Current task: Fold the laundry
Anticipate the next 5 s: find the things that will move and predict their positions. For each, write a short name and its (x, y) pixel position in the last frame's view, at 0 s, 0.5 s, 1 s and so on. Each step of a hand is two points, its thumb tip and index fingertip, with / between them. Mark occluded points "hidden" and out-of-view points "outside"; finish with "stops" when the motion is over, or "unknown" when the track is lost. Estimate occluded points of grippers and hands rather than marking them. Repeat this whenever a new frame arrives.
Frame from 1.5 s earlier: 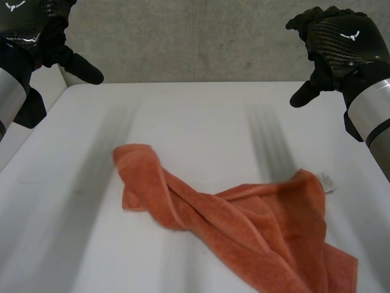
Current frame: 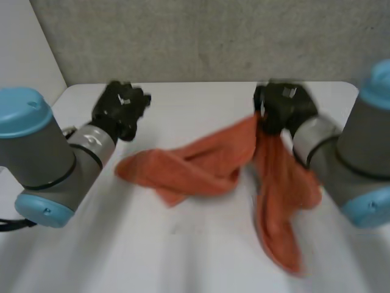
orange towel: (235, 176) (236, 168) (237, 160) (221, 137) (207, 182) (198, 188) (201, 188) (203, 188) (199, 173) (185, 155) (184, 145)
left hand: (129, 137)/(149, 98) (149, 136)/(165, 103) (169, 134)/(181, 109) (163, 114)/(168, 92) (163, 192)/(172, 161) (157, 171)/(172, 132) (158, 185)/(176, 154) (158, 199)/(179, 176) (149, 142)/(163, 118) (133, 104)/(141, 83) (122, 81)/(124, 60)
right hand: (263, 127)/(257, 110) (259, 121)/(250, 102) (255, 114)/(244, 94) (253, 94)/(240, 71) (253, 182)/(233, 153) (264, 216)/(238, 168) (273, 217)/(247, 167) (281, 218)/(257, 166) (280, 216)/(259, 166) (263, 213)/(247, 173) (266, 172)/(258, 151)

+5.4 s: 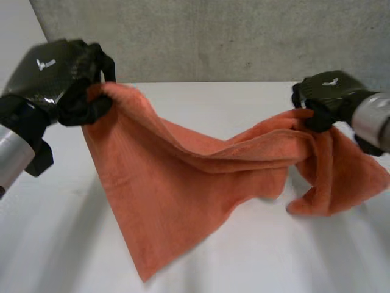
orange towel: (213, 168) (201, 182) (184, 164) (174, 154) (174, 156) (182, 167) (220, 162) (232, 29) (220, 97) (210, 151) (210, 152)
left hand: (108, 102)/(110, 82) (113, 128)/(116, 114) (104, 88)/(107, 70) (96, 63)/(99, 45) (90, 65)/(93, 48) (92, 89)/(95, 71) (118, 175)/(124, 159) outside outside (81, 128)/(80, 113) (79, 128)/(78, 113)
right hand: (308, 124)/(297, 107) (289, 142)/(275, 109) (268, 167)/(259, 143) (251, 190)/(244, 171) (242, 199)/(234, 180) (263, 177)/(256, 164) (300, 198)/(285, 184) outside outside (296, 179)/(283, 146) (306, 184)/(294, 155)

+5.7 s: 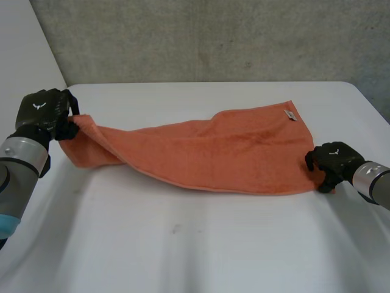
orange towel: (210, 152) (214, 159) (218, 165) (222, 172) (216, 166) stops
left hand: (76, 128)/(76, 114) (78, 144)/(79, 129) (80, 160)/(81, 144) (82, 175)/(84, 159) (99, 152)/(99, 138) (108, 146)/(110, 110) (112, 163)/(116, 144) (124, 170)/(131, 150) (115, 161)/(123, 125) (111, 161)/(120, 117) (111, 166)/(121, 120)
right hand: (321, 190)/(311, 168) (343, 187)/(332, 169) (366, 185)/(354, 169) (388, 182)/(375, 170) (336, 150)/(324, 134) (333, 132)/(327, 95) (303, 161)/(297, 153) (274, 167)/(261, 143) (292, 156)/(279, 121) (314, 163)/(303, 129) (338, 182)/(330, 158)

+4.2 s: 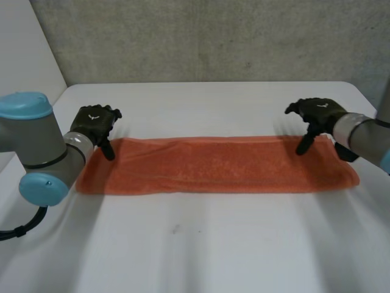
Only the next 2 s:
orange towel: (216, 165) (216, 165) (216, 165) (235, 168) (259, 172)
left hand: (112, 158)/(119, 115) (111, 163)/(120, 118) (111, 167)/(121, 120) (110, 166)/(119, 119) (107, 165)/(117, 117)
right hand: (299, 152)/(286, 112) (323, 171)/(313, 141) (343, 186)/(336, 165) outside outside

